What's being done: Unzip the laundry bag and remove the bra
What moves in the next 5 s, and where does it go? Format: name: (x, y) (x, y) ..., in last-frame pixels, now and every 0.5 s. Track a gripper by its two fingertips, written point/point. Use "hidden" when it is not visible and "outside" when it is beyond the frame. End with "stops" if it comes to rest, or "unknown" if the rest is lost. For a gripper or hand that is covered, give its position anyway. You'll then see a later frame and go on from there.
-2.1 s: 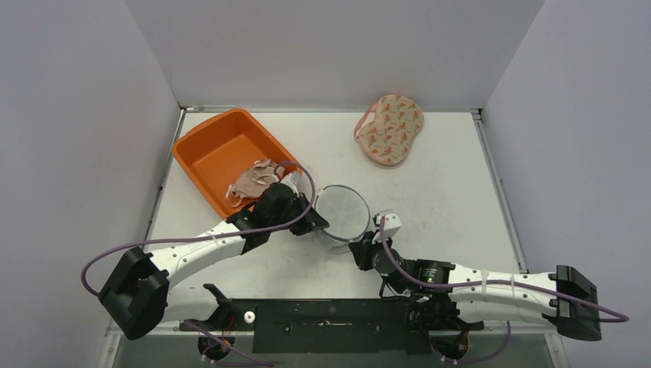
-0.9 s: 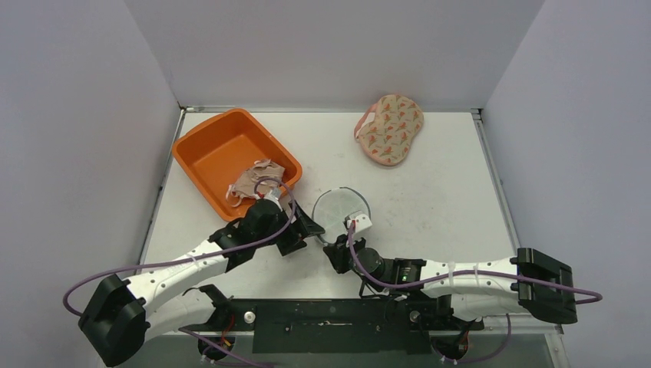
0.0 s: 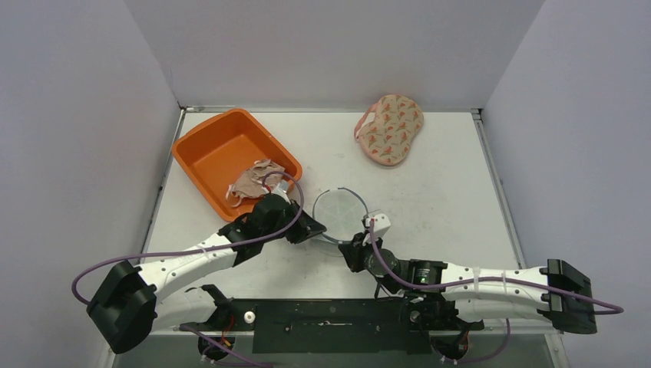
robot's left gripper: (323, 228)/(324, 227) (332, 220)/(333, 219) (301, 227)/(324, 218) (301, 246)/(322, 232) (316, 235)/(322, 231) (319, 229)/(320, 228) (325, 222)/(326, 222) (319, 210)/(341, 204) (293, 236)/(316, 225) (307, 232)/(324, 222) (319, 225)/(321, 224)
robot's right gripper: (340, 245)/(342, 244) (352, 246)/(354, 245) (340, 249)/(342, 248) (323, 248)/(325, 247) (322, 248)/(324, 247) (336, 246)/(338, 245) (350, 244)/(352, 244) (345, 247)/(348, 246) (329, 244)/(331, 243) (320, 245)/(322, 244) (325, 241)/(327, 240)

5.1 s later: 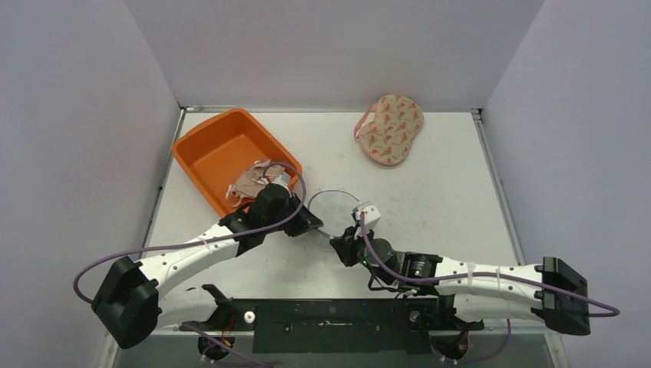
white mesh laundry bag: (335, 221) (340, 222) (344, 219) (340, 219) (337, 219) (334, 220) (334, 222) (332, 223) (323, 226) (315, 227) (313, 226)
robot's left gripper: (320, 223)/(321, 222) (322, 222)/(324, 221) (316, 209)/(338, 202) (289, 235)/(311, 224) (308, 232)/(324, 223) (319, 226)/(320, 226) (317, 223)/(318, 222) (305, 227)/(325, 214) (310, 235)/(331, 223) (287, 241)/(309, 229) (296, 255)/(316, 239)
robot's right gripper: (331, 241)/(333, 240) (352, 241)/(354, 241) (347, 245)/(349, 245) (322, 244)/(324, 243) (317, 245)/(319, 244) (322, 242)/(324, 241) (343, 242)/(345, 241) (346, 243)/(348, 242) (326, 243)/(328, 242) (326, 241)/(328, 240) (318, 249)/(319, 248)

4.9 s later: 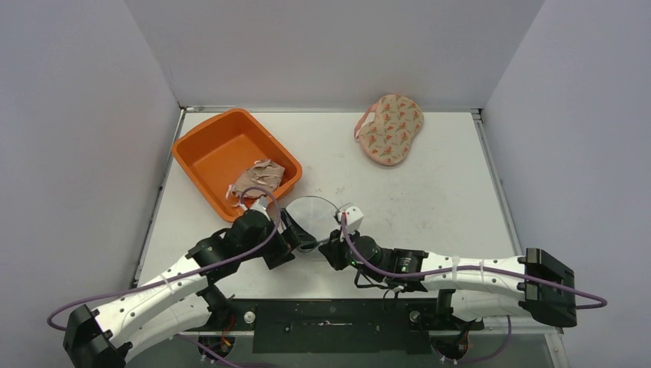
white mesh laundry bag: (312, 227) (315, 226) (317, 228) (318, 231) (320, 233) (321, 233) (321, 230) (315, 221) (306, 239) (324, 238) (324, 234)
dark navy bra: hidden hidden hidden hidden hidden hidden hidden hidden (309, 250) (325, 248) (325, 243)
robot's left gripper: (294, 255)/(314, 239) (297, 245)/(311, 233) (301, 239)/(306, 235) (304, 236)/(306, 235) (297, 241)/(312, 228) (300, 237)/(312, 229) (301, 237)/(309, 231) (272, 234)/(294, 222) (250, 230)/(273, 219) (261, 238)/(285, 229) (268, 234)/(292, 227)
robot's right gripper: (320, 248)/(322, 246) (315, 250)/(317, 249) (324, 248)/(326, 246) (334, 247)/(336, 246) (327, 251)/(351, 240) (331, 250)/(350, 255) (325, 249)/(331, 252) (332, 211)/(334, 210) (322, 236)/(324, 234) (344, 238)/(354, 231) (348, 226)/(368, 214)

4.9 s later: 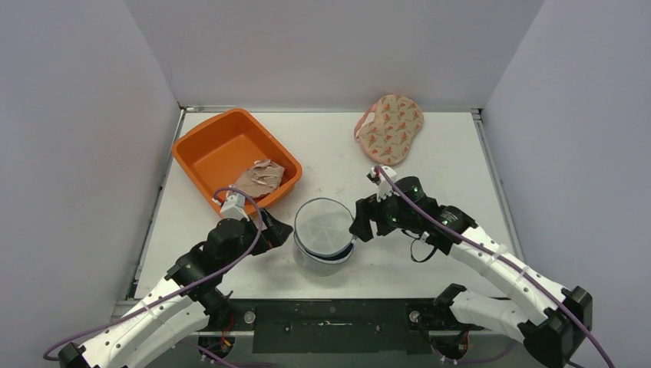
white mesh laundry bag: (324, 235) (322, 233) (322, 235) (321, 237) (321, 236) (322, 235) (322, 235) (323, 237) (323, 240) (322, 228) (323, 216)
dark navy bra: (325, 243) (323, 243) hidden hidden hidden hidden hidden hidden hidden (320, 231) (319, 221)
robot's left gripper: (268, 235)/(291, 227) (282, 233)/(295, 230) (290, 245)/(295, 244) (290, 249)/(299, 248) (296, 253)/(299, 253) (300, 250)/(301, 250) (303, 249)/(303, 249) (304, 247)/(305, 247) (301, 243)/(302, 243) (299, 229)/(299, 229) (303, 219)/(304, 219)
robot's right gripper: (350, 230)/(370, 218) (313, 247)/(332, 235) (302, 243)/(324, 234) (295, 235)/(321, 227) (300, 236)/(325, 229) (290, 238)/(316, 230) (291, 232)/(313, 227) (304, 230)/(307, 229) (318, 230)/(321, 229) (328, 216)/(331, 215) (345, 198)/(348, 197)

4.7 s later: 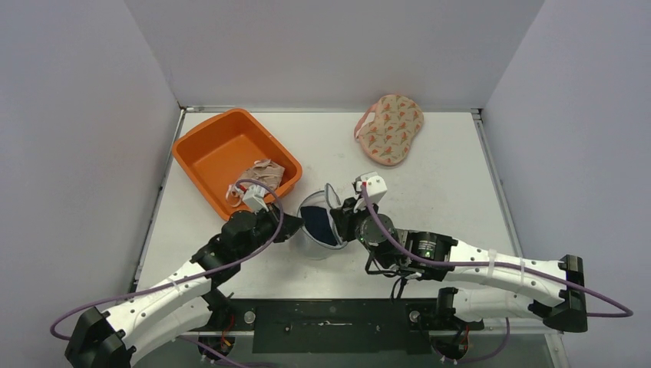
white mesh laundry bag: (322, 222) (323, 214) (330, 217) (342, 218) (338, 218) (332, 218) (331, 221) (339, 229) (348, 232) (354, 231) (354, 234)
dark navy bra: (319, 226) (319, 219) (321, 218) (321, 219) (319, 219) (318, 218) (321, 219) (333, 228) (341, 233) stops
robot's left gripper: (302, 220)/(303, 220) (300, 219)/(301, 218) (293, 221)/(294, 221) (285, 224)/(286, 224) (285, 226)/(286, 226) (286, 228)/(287, 228) (287, 231)/(288, 231) (301, 233)/(302, 232) (305, 238)/(306, 238) (306, 240)/(307, 240) (297, 244)/(314, 239)
robot's right gripper: (332, 209)/(335, 208) (350, 200)/(352, 199) (372, 208)/(375, 208) (396, 205)/(408, 209) (352, 208)/(378, 208) (334, 211)/(357, 214) (339, 217)/(343, 217) (362, 235)/(365, 235) (351, 244)/(375, 238) (321, 240)/(331, 235) (321, 255)/(328, 250)

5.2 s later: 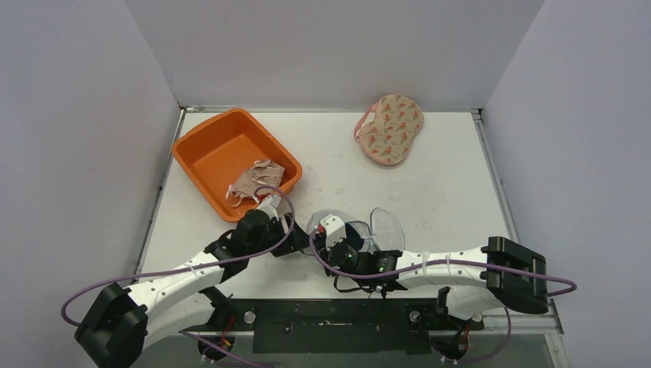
robot's left gripper: (300, 244)/(313, 241) (305, 245)/(306, 245) (307, 246)/(308, 245) (307, 244)/(308, 244) (310, 243)/(311, 243) (314, 244)/(315, 244) (314, 246)/(315, 246) stops
robot's right gripper: (320, 257)/(327, 251) (314, 249)/(337, 236) (313, 245)/(335, 234) (329, 236)/(339, 233) (319, 240)/(342, 231) (322, 235)/(338, 230) (334, 231)/(349, 228) (321, 237)/(342, 229) (327, 235)/(348, 229) (323, 240)/(344, 232) (331, 236)/(334, 235)

